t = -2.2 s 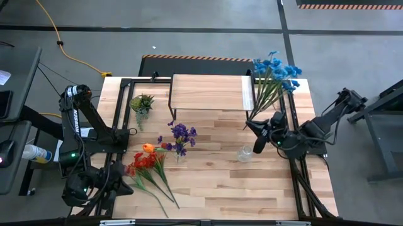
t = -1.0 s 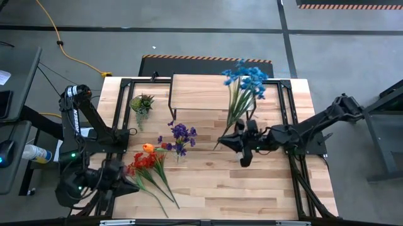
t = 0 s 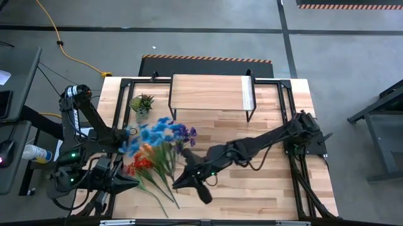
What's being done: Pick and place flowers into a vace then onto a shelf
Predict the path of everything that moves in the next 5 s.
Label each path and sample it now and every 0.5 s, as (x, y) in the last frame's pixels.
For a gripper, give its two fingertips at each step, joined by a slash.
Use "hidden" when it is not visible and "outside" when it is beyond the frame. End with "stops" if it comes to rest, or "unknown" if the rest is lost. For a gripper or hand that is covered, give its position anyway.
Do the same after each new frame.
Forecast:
blue flower bunch: (153, 149) (144, 149) (144, 146) (145, 141) (143, 143) (145, 141) (146, 139) (147, 138) (147, 137) (146, 140) (144, 144)
robot's left gripper: (139, 183)/(138, 186) (140, 176)/(139, 179) (152, 167)/(151, 176) (153, 164)/(152, 174) (153, 164)/(152, 175) (153, 165)/(151, 176) (156, 161)/(155, 172) (160, 161)/(160, 171) (160, 160)/(160, 168) (160, 166)/(160, 169) (160, 167)/(160, 169)
robot's right gripper: (172, 187)/(172, 187) (164, 186)/(164, 186) (162, 184)/(162, 184) (160, 180)/(160, 180) (157, 183)/(157, 183) stops

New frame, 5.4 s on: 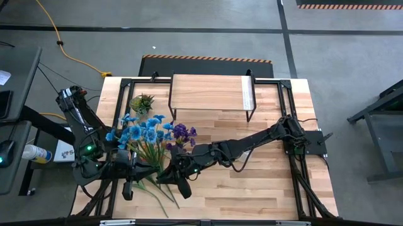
blue flower bunch: (142, 146) (142, 146) (142, 146) (134, 147) (121, 149) (109, 156) (118, 173) (147, 168) (159, 172) (161, 171) (169, 169)
robot's left gripper: (160, 167)/(160, 169) (160, 167)/(160, 169) (160, 167)/(160, 169) (158, 169)/(158, 171) (145, 170)/(145, 172) (137, 173)/(137, 175) (148, 177)/(148, 179) (168, 168)/(169, 170) (172, 162)/(173, 163) (172, 159)/(173, 161) (177, 157)/(178, 158)
robot's right gripper: (156, 184)/(156, 182) (157, 189)/(156, 184) (159, 194)/(157, 185) (160, 195)/(157, 185) (161, 196)/(157, 187) (162, 190)/(155, 181) (175, 177)/(164, 166) (193, 172)/(180, 161) (194, 175)/(182, 165) (189, 172)/(178, 162) (188, 173)/(177, 163)

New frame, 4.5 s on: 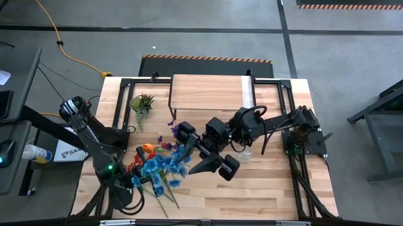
blue flower bunch: (161, 171) (169, 169) (166, 166) (166, 162) (171, 158) (173, 157) (170, 154) (169, 151) (169, 151) (167, 151) (166, 154)
robot's left gripper: (172, 159)/(173, 161) (177, 157)/(178, 158) (177, 156)/(178, 158) (177, 154)/(178, 156) (179, 152)/(180, 153) (179, 152)/(180, 153) stops
robot's right gripper: (189, 172)/(178, 162) (188, 173)/(177, 163) (191, 182)/(179, 173) (193, 191)/(181, 183) (197, 196)/(184, 188) (196, 197)/(183, 189) (195, 196)/(183, 188) stops

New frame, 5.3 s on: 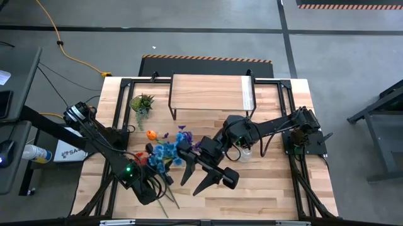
robot's left gripper: (176, 151)/(179, 156) (174, 153)/(175, 157) (172, 157)/(174, 160) (171, 154)/(172, 158) (171, 155)/(172, 159) (171, 156)/(172, 160) (169, 154)/(173, 165) (161, 163)/(161, 177) (147, 181)/(145, 194) (134, 189)/(131, 202) (130, 193)/(127, 206)
robot's right gripper: (193, 195)/(181, 187) (195, 196)/(183, 188) (195, 196)/(183, 188) (195, 196)/(183, 188) (195, 196)/(183, 188) (195, 195)/(183, 188) (195, 195)/(183, 187) (195, 195)/(183, 188) (202, 199)/(190, 193) (213, 214)/(201, 210) outside

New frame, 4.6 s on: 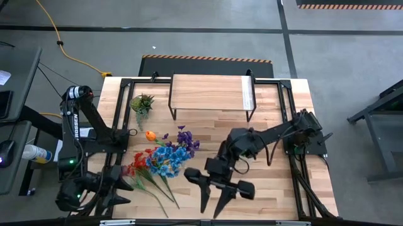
robot's left gripper: (133, 190)/(130, 203) (130, 194)/(126, 207) (129, 197)/(125, 210) (129, 200)/(125, 212) (133, 204)/(132, 216) (137, 199)/(143, 205) (141, 196)/(150, 199) (141, 195)/(152, 196) (143, 195)/(154, 196) (145, 192)/(157, 192) (142, 192)/(154, 192)
robot's right gripper: (214, 219)/(203, 215) outside outside outside outside/(198, 225) outside/(193, 218) (191, 217)/(188, 207) (199, 204)/(196, 193) (205, 201)/(201, 190) stops

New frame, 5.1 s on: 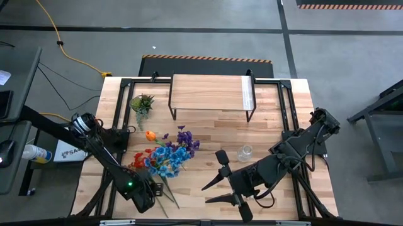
red flower bunch: (149, 175) (149, 175) (156, 175) (161, 175) (156, 169) (152, 163) stops
red flower bunch: (162, 172) (162, 172) (168, 171) (172, 170) (169, 167) (167, 163) stops
mauve tulip: (142, 189) (144, 189) (145, 188) (145, 185) (138, 175) (132, 165) (131, 162) (132, 161) (133, 163) (137, 171) (147, 190)
robot's left gripper: (142, 191)/(153, 192) (143, 191)/(150, 191) (145, 190)/(147, 190) (144, 189)/(145, 189) (135, 181)/(136, 181) (126, 171)/(127, 171) (122, 168)/(123, 168) (127, 168)/(128, 168) (128, 173)/(129, 173) (131, 184)/(132, 184) (136, 207)/(137, 207)
robot's right gripper: (205, 201)/(201, 191) (205, 201)/(201, 191) (205, 201)/(201, 190) (205, 201)/(201, 190) (205, 201)/(201, 190) (203, 198)/(200, 187) (203, 197)/(200, 186) (203, 197)/(200, 187) (203, 197)/(200, 186) (207, 193)/(204, 182) (214, 186)/(211, 175)

